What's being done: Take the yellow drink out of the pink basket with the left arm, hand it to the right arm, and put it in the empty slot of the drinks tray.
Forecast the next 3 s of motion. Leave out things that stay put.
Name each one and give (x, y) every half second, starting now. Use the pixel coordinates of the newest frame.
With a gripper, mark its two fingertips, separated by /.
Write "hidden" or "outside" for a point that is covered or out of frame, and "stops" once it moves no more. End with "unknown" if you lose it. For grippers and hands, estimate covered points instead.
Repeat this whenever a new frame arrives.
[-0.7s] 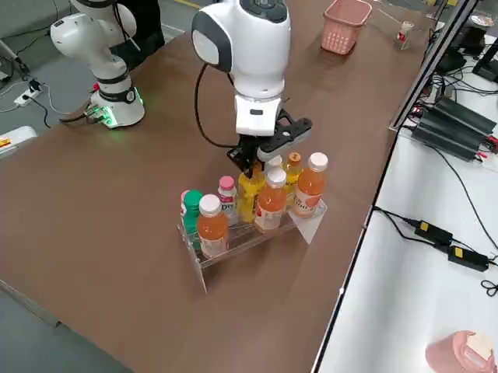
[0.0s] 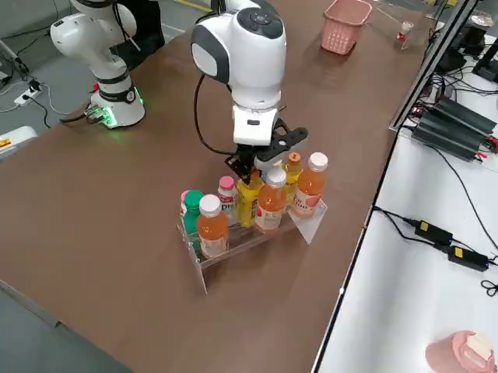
robot's right gripper: (247, 180)/(257, 174) (247, 181)/(257, 175) (239, 183)/(266, 166) (238, 125)/(267, 108) (253, 45)/(273, 30) (254, 63)/(276, 48) (250, 59)/(271, 45)

